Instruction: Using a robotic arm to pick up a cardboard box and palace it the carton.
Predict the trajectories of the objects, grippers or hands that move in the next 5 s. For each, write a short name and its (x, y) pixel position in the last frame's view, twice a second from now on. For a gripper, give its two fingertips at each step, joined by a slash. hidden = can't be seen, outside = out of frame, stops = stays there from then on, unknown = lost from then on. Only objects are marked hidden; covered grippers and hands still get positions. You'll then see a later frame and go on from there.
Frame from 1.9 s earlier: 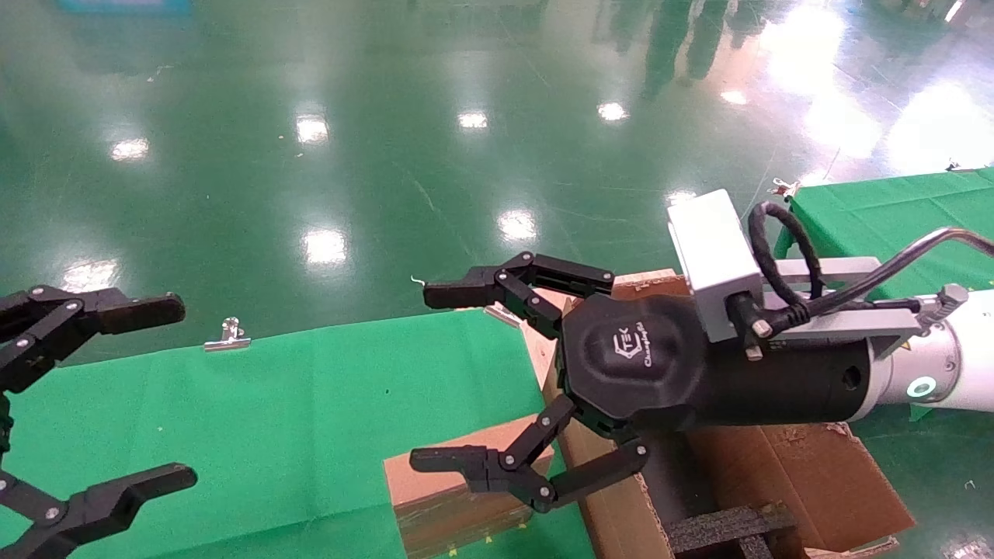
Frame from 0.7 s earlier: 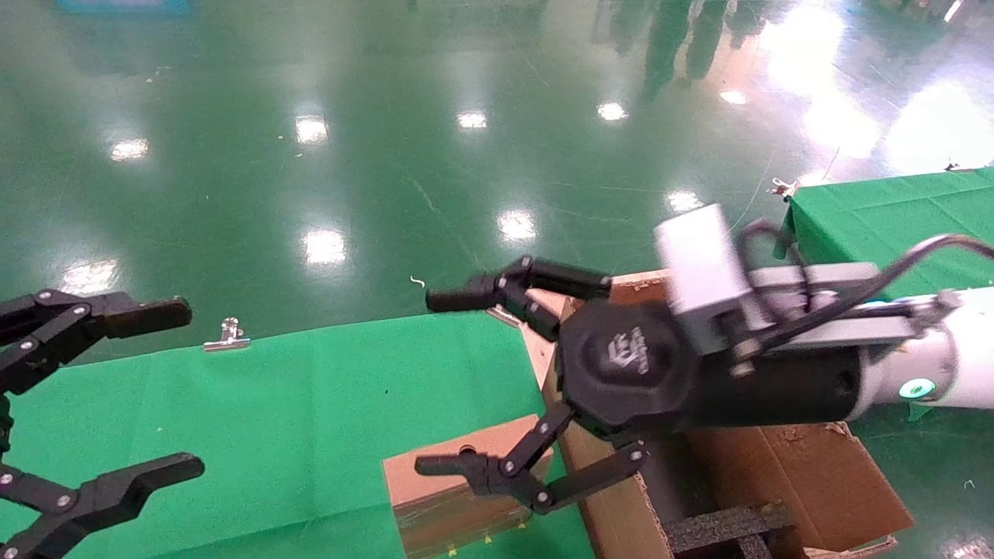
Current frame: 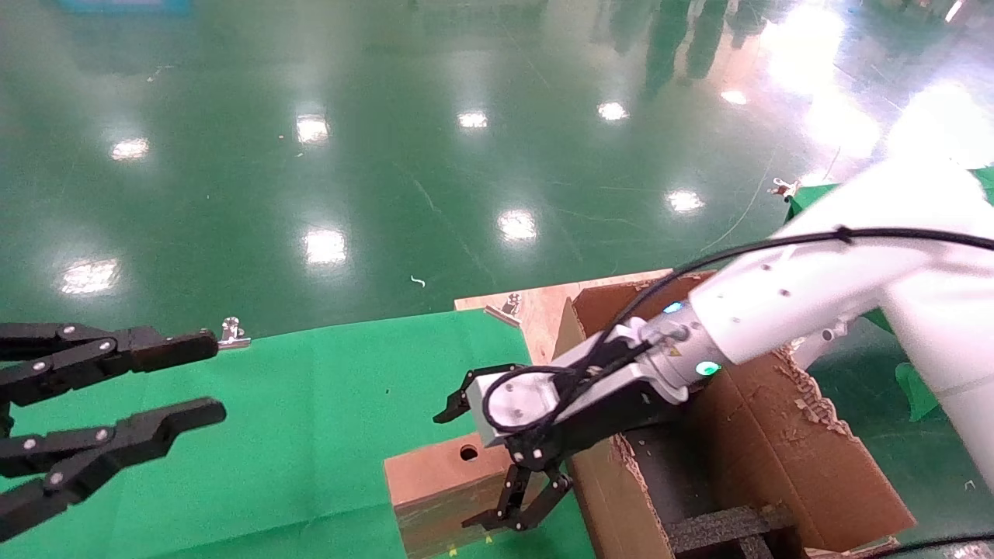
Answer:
small brown cardboard box: (467, 488) (467, 488) (467, 488) (469, 492) (470, 500) (450, 398) (487, 289) (589, 262) (731, 325) (752, 325) (758, 325)
robot's left gripper: (99, 435)/(93, 366) (104, 408)/(102, 388) (104, 403)/(103, 392) (102, 422)/(98, 376) (86, 463)/(78, 349) (68, 489)/(60, 337) stops
robot's right gripper: (474, 508)/(448, 428) (512, 496)/(475, 429) (522, 504)/(483, 439) (515, 500)/(483, 446) (504, 490)/(486, 460) (476, 399)/(468, 379) (496, 245)/(491, 223) (668, 241)/(667, 221) (772, 307)/(770, 289) (771, 304)/(770, 288) (788, 314)/(795, 304)

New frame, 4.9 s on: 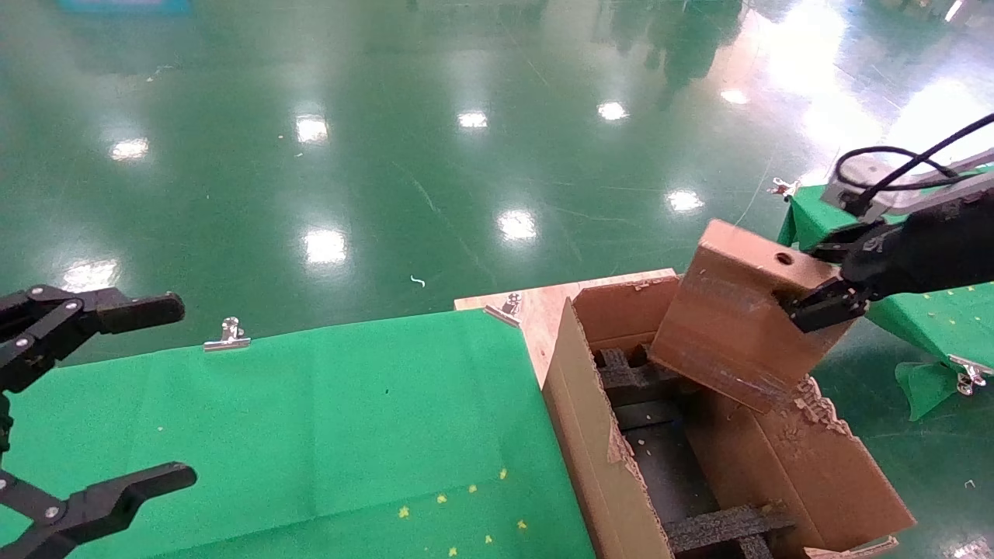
small brown cardboard box: (753, 317) (770, 347) (783, 370) (786, 370) (792, 389) (791, 389) (772, 384) (759, 406) (752, 424) (745, 439) (743, 447)
robot's right gripper: (781, 304)/(787, 292) (798, 344)/(807, 336) (800, 340)/(810, 333) (808, 349)/(820, 344) (810, 366)/(824, 363) (806, 362)/(819, 359) (784, 360)/(797, 357) (770, 388)/(782, 385) (755, 416)/(767, 413) (750, 443)/(762, 440) (747, 454)/(758, 451)

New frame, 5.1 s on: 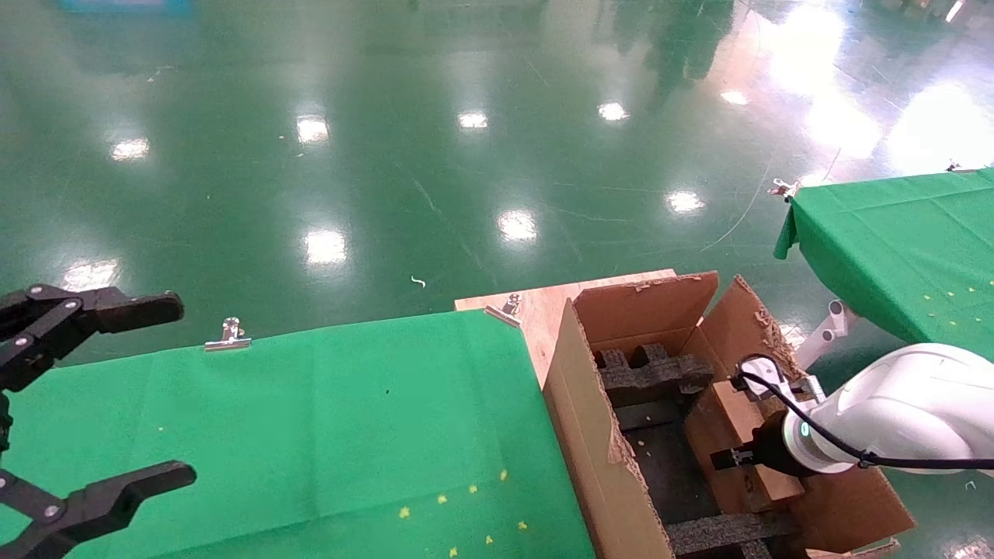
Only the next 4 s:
small brown cardboard box: (742, 449) (739, 446) (714, 452) stops
robot's right gripper: (747, 454)/(758, 451) (742, 442)/(762, 438) (727, 396)/(767, 388) (651, 298)/(704, 291) (604, 286)/(658, 280) (558, 320)/(606, 302) (486, 372)/(525, 332) (430, 416)/(456, 346) (410, 445)/(419, 332)

